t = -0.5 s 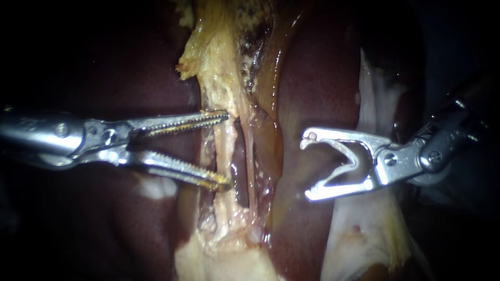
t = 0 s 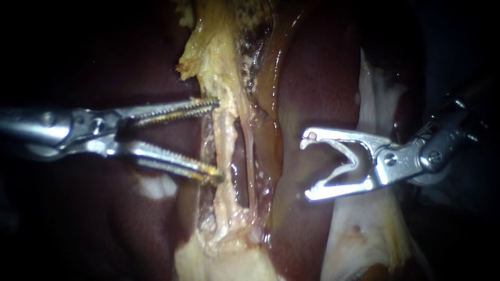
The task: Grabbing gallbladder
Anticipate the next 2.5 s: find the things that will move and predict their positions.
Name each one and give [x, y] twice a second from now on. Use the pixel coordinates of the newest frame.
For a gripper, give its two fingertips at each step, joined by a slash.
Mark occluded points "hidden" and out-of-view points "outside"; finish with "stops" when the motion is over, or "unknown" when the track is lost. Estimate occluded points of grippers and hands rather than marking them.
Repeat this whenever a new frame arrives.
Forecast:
left gripper: [219, 103]/[223, 179] [186, 20]/[200, 96] [185, 14]/[207, 75] [201, 36]/[218, 81] [215, 54]/[214, 64] [203, 57]/[203, 62]

